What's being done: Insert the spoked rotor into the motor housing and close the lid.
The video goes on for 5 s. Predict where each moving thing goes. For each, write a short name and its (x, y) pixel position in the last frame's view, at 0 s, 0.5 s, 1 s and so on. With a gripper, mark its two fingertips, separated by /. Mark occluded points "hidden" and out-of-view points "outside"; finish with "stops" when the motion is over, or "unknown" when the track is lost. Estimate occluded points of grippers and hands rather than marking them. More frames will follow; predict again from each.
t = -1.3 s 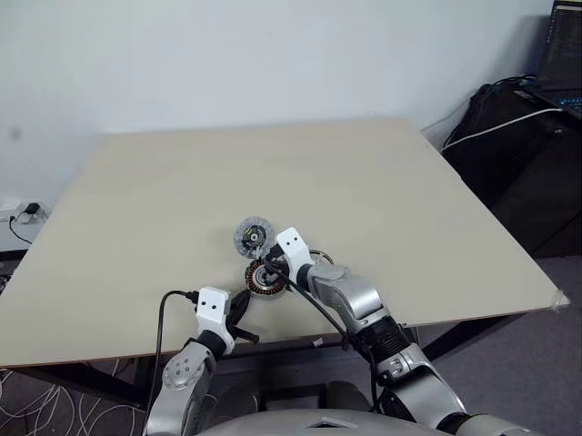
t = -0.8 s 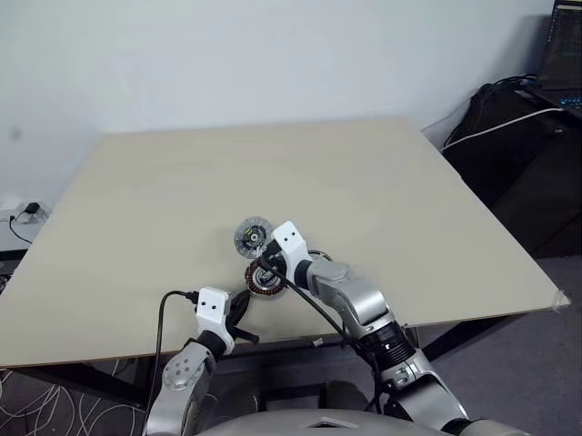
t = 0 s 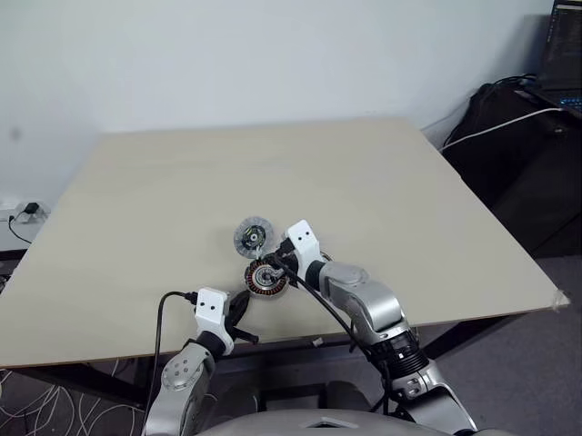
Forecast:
spoked metal rotor: (315, 267) (315, 267) (315, 267) (315, 267) (313, 267) (311, 267) (310, 265) (291, 268) (273, 270) (267, 272) (268, 272)
right gripper: (267, 260)/(270, 257) (296, 264)/(298, 264) (324, 268)/(327, 271) (343, 272)/(346, 277) (334, 271)/(338, 277) (326, 271)/(330, 277) (319, 269)/(324, 275) (301, 270)/(306, 276) (283, 271)/(287, 277) (278, 273)/(283, 278) (276, 260)/(280, 267)

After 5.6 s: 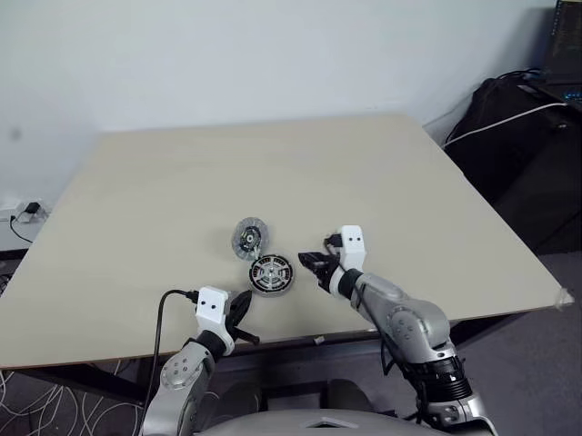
spoked metal rotor: (271, 272) (271, 272) (271, 273) (271, 273) (272, 273) (273, 273) (274, 273) (275, 273) (276, 272) (294, 260) (300, 261)
motor housing with copper coils: (271, 276) (271, 276) (271, 276) (271, 276) (272, 276) (273, 276) (274, 276) (275, 276) (276, 275) (291, 264) (297, 267)
round grey motor lid: (250, 238) (250, 238) (250, 239) (251, 238) (251, 238) (252, 238) (255, 238) (256, 238) (262, 234) (304, 222) (328, 236)
right gripper: (298, 254)/(301, 259) (263, 248)/(266, 247) (263, 264)/(266, 262) (261, 263)/(263, 260) (259, 261)/(261, 257) (279, 276)/(281, 263) (283, 286)/(287, 267) (281, 286)/(284, 266) (279, 282)/(281, 265) (288, 270)/(293, 256) (284, 269)/(292, 256)

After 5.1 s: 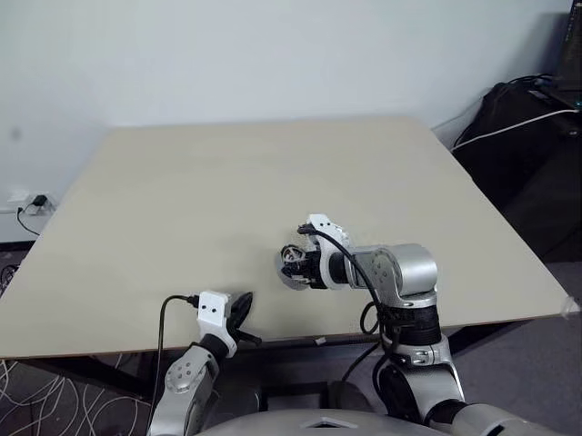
spoked metal rotor: (300, 263) (297, 265) (301, 272) (295, 275) (290, 275) (292, 276) (296, 276) stops
motor housing with copper coils: (297, 268) (295, 271) (299, 277) (295, 278) (290, 279) (292, 280) (296, 280) stops
round grey motor lid: (330, 240) (334, 248) (341, 256) (331, 253) (322, 252) (325, 252) (329, 252) (315, 262) (318, 261) (318, 262) (307, 264)
right gripper: (283, 270)/(290, 256) (277, 270)/(286, 258) (282, 275)/(287, 263) (265, 259)/(270, 257) (258, 222)/(262, 225) (345, 231)/(349, 229) (352, 238)/(355, 235) (308, 261)/(310, 258) (290, 249)/(293, 247) (326, 247)/(327, 244) (312, 274)/(314, 271)

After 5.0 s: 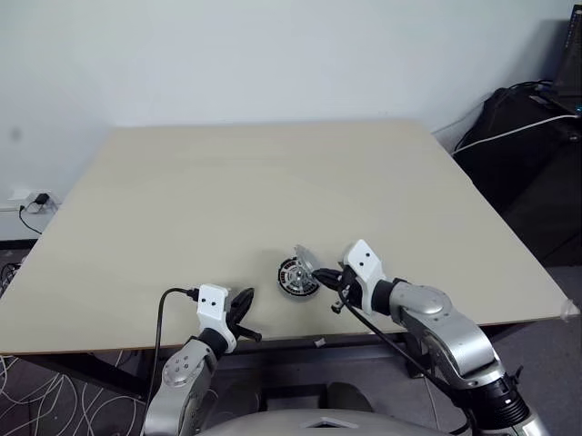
round grey motor lid: (307, 264) (319, 261) (318, 263) (311, 268) (304, 274) (299, 277) (302, 277) (301, 277) (300, 278) (299, 278) (298, 273)
left gripper: (252, 288)/(254, 291) (251, 290)/(253, 292) (251, 290)/(253, 292) (250, 290)/(252, 292) (250, 290)/(251, 292) (249, 290)/(251, 292) (249, 290)/(251, 292) (248, 292)/(250, 295) (243, 295)/(245, 298) stops
right gripper: (312, 274)/(314, 271) (306, 272)/(307, 270) (322, 245)/(325, 243) (310, 254)/(312, 251) (297, 262)/(300, 259) (288, 264)/(292, 260) (285, 255)/(296, 241) (287, 279)/(299, 249) (291, 291)/(299, 260) (291, 288)/(299, 261) (287, 278)/(300, 256)

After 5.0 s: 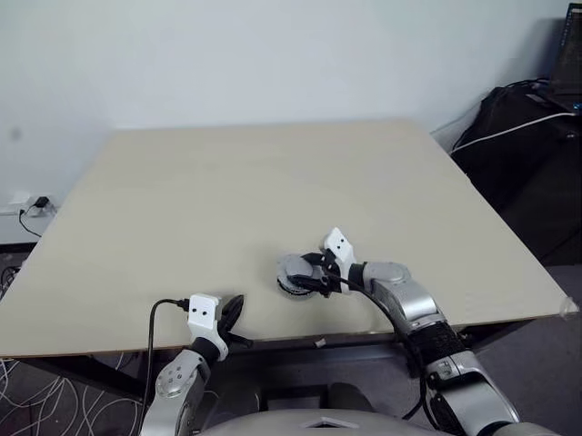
left gripper: (242, 294)/(244, 297) (242, 294)/(244, 297) (243, 294)/(245, 296) (244, 293)/(246, 296) (244, 294)/(246, 297) (244, 294)/(246, 297) (259, 263)/(261, 265) (283, 256)/(283, 260) (282, 270)/(282, 273) (284, 272)/(284, 276) (287, 272)/(287, 276)

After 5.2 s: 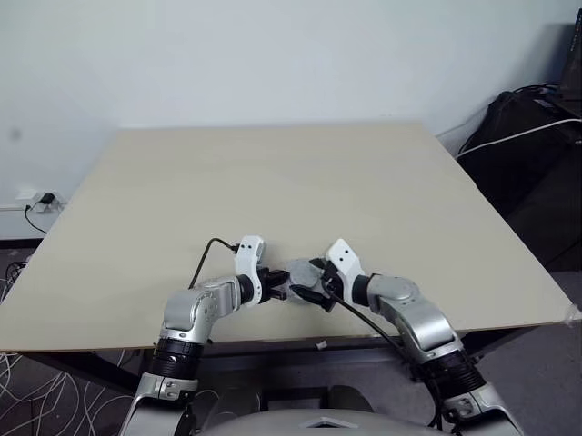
motor housing with copper coils: (305, 283) (306, 284) (306, 284) (303, 284) (301, 283) (297, 283) (297, 282) (297, 282) (295, 280) (290, 275) (281, 265)
round grey motor lid: (305, 278) (306, 280) (306, 280) (303, 280) (301, 280) (297, 279) (297, 276) (297, 275) (295, 274) (290, 269) (281, 259)
left gripper: (288, 272)/(288, 276) (290, 272)/(290, 276) (290, 272)/(290, 276) (288, 272)/(288, 275) (286, 271)/(286, 275) (283, 271)/(283, 274) (281, 271)/(281, 274) (280, 271)/(280, 274) (274, 266)/(274, 269) (262, 261)/(264, 264) (254, 267)/(255, 270)
right gripper: (290, 287)/(309, 261) (312, 273)/(334, 262) (313, 274)/(327, 278) (308, 273)/(322, 287) (303, 271)/(320, 294) (301, 276)/(316, 295) (305, 278)/(316, 291) (306, 279)/(315, 290) (306, 278)/(315, 289) (303, 272)/(311, 284) (295, 263)/(303, 275)

